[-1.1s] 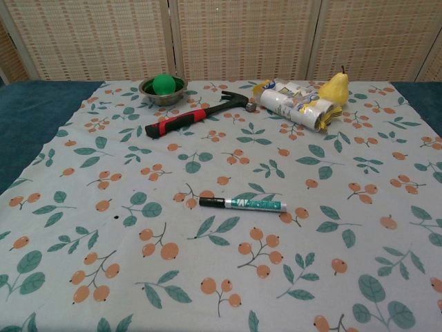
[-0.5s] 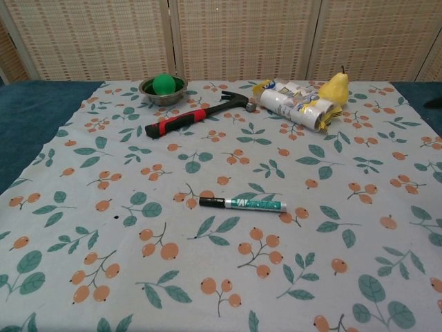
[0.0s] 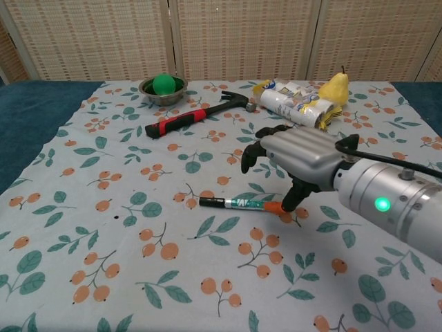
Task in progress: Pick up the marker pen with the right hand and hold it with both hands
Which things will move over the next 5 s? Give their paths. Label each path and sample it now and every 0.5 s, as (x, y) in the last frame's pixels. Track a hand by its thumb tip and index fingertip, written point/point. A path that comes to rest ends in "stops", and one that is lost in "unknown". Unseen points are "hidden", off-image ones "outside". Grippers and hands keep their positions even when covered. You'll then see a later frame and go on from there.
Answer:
green and white marker pen: (249, 205) (249, 205) (249, 208) (245, 208) (240, 187) (220, 162) (204, 156) (204, 153) (201, 154) stops
black marker cap: (212, 202) (212, 203) (213, 209) (210, 217) (201, 193) (179, 165) (163, 158) (163, 153) (160, 154) stops
left robot hand: outside outside outside outside outside outside (111, 164)/(128, 135) (148, 161)/(158, 139) (151, 161)/(156, 147) stops
right robot hand: (265, 206)/(244, 172) (257, 208)/(244, 186) (257, 215)/(251, 201) (254, 212)/(247, 200) (247, 194)/(242, 180) (227, 170)/(223, 156) (210, 164)/(207, 150) (209, 161)/(206, 146) (205, 162)/(203, 148) stops

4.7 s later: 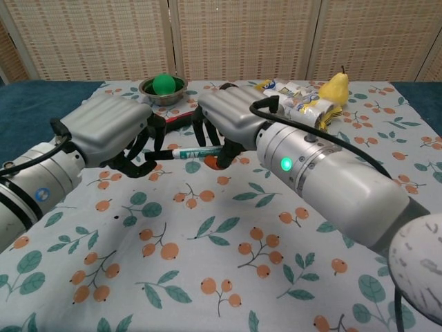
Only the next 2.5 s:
green and white marker pen: (200, 152) (199, 153) (201, 149) (222, 159) (238, 169) (234, 174)
black marker cap: (159, 155) (157, 154) (160, 151) (146, 157) (137, 165) (144, 180)
left robot hand: (154, 163)/(157, 149) (153, 162)/(156, 149) (155, 160)/(157, 146) (141, 163)/(143, 151) (130, 169)/(133, 156) (133, 183)/(139, 160)
right robot hand: (206, 160)/(203, 146) (203, 160)/(201, 147) (207, 157)/(204, 143) (226, 167)/(224, 154) (243, 178)/(236, 158) (246, 185)/(219, 140)

